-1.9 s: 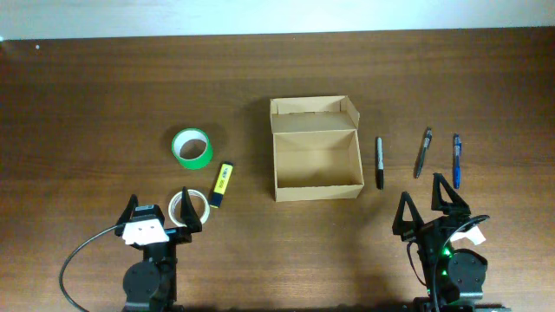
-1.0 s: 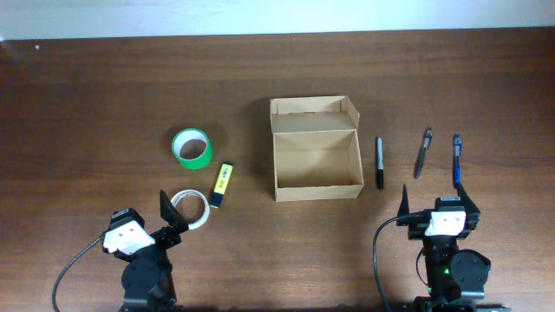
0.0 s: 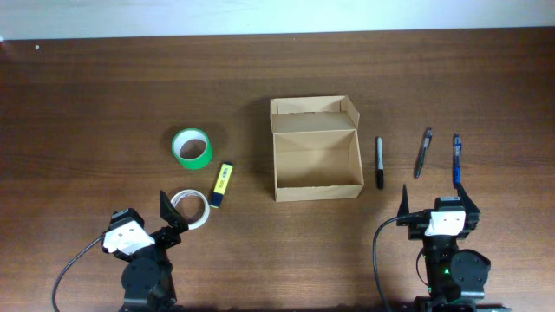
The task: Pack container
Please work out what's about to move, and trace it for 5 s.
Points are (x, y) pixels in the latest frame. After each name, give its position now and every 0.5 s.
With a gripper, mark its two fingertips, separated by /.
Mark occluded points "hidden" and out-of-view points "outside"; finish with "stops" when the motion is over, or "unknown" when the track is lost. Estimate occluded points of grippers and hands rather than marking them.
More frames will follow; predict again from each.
robot's left gripper: (119, 215)/(160, 194) (119, 215)/(160, 194) (119, 215)/(160, 194) (119, 215)/(160, 194) (119, 215)/(160, 194) (132, 212)/(175, 197) (132, 177)/(184, 174) (157, 106)/(215, 117) (158, 78)/(217, 91) (154, 54)/(215, 67) (144, 65)/(201, 75)
robot's right gripper: (407, 188)/(456, 185) (407, 188)/(456, 185) (407, 188)/(456, 185) (407, 188)/(456, 185) (407, 188)/(456, 185) (408, 185)/(452, 188) (379, 199)/(418, 184) (400, 231)/(454, 191) (389, 136)/(428, 107) (379, 110)/(414, 94) (416, 124)/(464, 124)

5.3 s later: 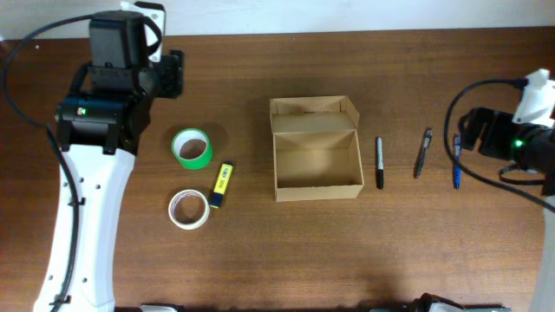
green tape roll: (192, 148) (192, 148) (192, 148) (192, 148) (192, 148) (192, 148) (192, 148) (192, 148) (191, 144) (188, 144) (217, 104)
robot's left gripper: (131, 57)/(171, 61) (101, 63)/(154, 64) (131, 78)/(171, 78) (191, 125)/(216, 123) (188, 129)/(212, 129) (194, 135)/(215, 135) (196, 137)/(216, 137) (202, 140)/(212, 140) (209, 149)/(210, 149) (206, 149)/(207, 149) (236, 105)/(238, 106)
robot's right gripper: (461, 123)/(511, 134) (483, 131)/(519, 144) (484, 149)/(526, 173) (478, 156)/(520, 181) (462, 150)/(509, 169) (489, 161)/(553, 177) stops

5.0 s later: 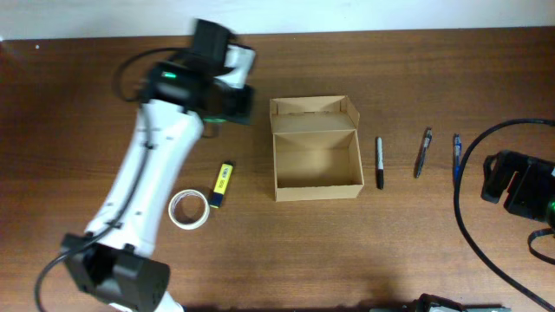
green tape roll: (217, 104) (252, 124) (287, 145) (313, 161) (299, 159) stops
robot's left gripper: (236, 105)/(238, 106) (342, 104)/(343, 105) (348, 158)/(349, 158) (325, 168)/(326, 169) (311, 168)/(312, 169) (311, 139)/(331, 155) (229, 75)/(254, 84) (161, 124)/(182, 123) (215, 198)/(233, 200) (213, 225)/(232, 226) (200, 226)/(218, 225)
robot's right gripper: (488, 163)/(553, 179) (503, 168)/outside (492, 173)/outside (486, 175)/outside (486, 175)/outside (486, 175)/outside (485, 175)/outside (488, 171)/outside (507, 164)/outside (494, 163)/outside (491, 164)/outside

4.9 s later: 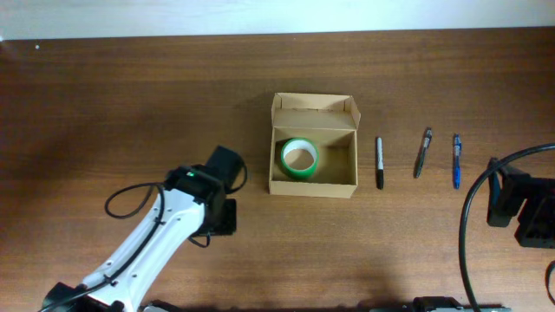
white tape roll: hidden hidden hidden hidden (186, 219) (182, 216) hidden hidden hidden hidden (328, 153)
robot's left gripper: (205, 230)/(223, 229) (188, 217)/(205, 215) (191, 222)/(206, 220) (194, 220)/(206, 219) (201, 220)/(201, 220) (198, 196)/(198, 196) (174, 137)/(174, 137) (191, 63)/(191, 63) (295, 87)/(296, 87) (341, 141)/(341, 141) (339, 157)/(339, 157)
robot's right gripper: (491, 164)/outside (492, 165)/outside (492, 165)/outside (495, 171)/outside (496, 172)/outside (496, 172)/outside (497, 172)/outside (497, 172)/outside (498, 174)/outside (498, 174)/outside (500, 179)/outside

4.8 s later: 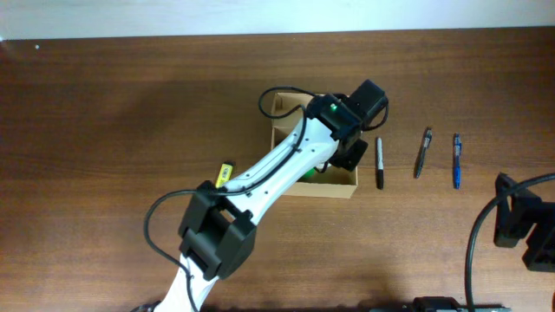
green tape roll: (299, 158) (297, 158) (294, 157) (286, 155) (282, 153) stops
white tape roll: (328, 153) hidden hidden hidden (288, 147) (289, 145) (282, 146) (276, 151) stops
open cardboard box: (314, 145) (313, 145) (310, 145) (301, 142) (295, 140) stops
robot's left gripper: (338, 156)/(338, 156) (335, 166)/(335, 166) (326, 174)/(326, 174) (309, 162)/(309, 162) (302, 157)/(302, 157) (303, 153)/(303, 153) (299, 146)/(299, 146) (289, 160)/(289, 160) (279, 154)/(300, 162) (220, 90)/(254, 96) (180, 145)/(201, 144)

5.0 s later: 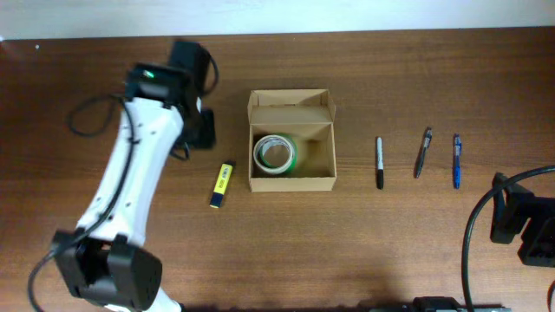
yellow highlighter: (222, 185) (222, 185) (221, 184) (221, 184) (220, 184) (220, 182) (198, 101) hidden hidden (318, 154) (317, 154)
robot's left gripper: (180, 145)/(201, 144) (209, 196)/(228, 197) (215, 194)/(232, 197) (207, 182)/(223, 184) (211, 185)/(225, 187) (218, 185)/(221, 186) (194, 109)/(199, 109) (279, 115)/(284, 116) (322, 146)/(326, 148) (320, 152)/(324, 153) (314, 148)/(319, 148)

